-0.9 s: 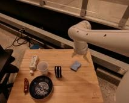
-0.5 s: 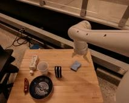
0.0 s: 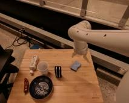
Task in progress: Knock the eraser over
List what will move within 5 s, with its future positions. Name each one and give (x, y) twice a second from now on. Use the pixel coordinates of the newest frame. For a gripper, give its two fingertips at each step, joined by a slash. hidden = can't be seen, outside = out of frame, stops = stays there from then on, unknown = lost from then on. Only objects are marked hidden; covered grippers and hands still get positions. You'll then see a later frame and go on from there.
robot's right gripper: (74, 58)/(90, 62) (74, 58)/(90, 62) (74, 58)/(90, 62) (75, 57)/(90, 62) (75, 57)/(91, 62) (76, 57)/(91, 61) (77, 61)/(84, 64) (72, 70)/(73, 70) (71, 65)/(71, 66) (66, 63)/(67, 63) (65, 62)/(66, 62)

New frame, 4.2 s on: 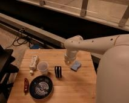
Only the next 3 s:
robot's right gripper: (68, 65)/(68, 65) (65, 63)/(66, 63) (64, 62)/(65, 62) (62, 62)/(63, 62) (61, 63)/(62, 63) (60, 64)/(61, 64) (60, 69)/(61, 69)

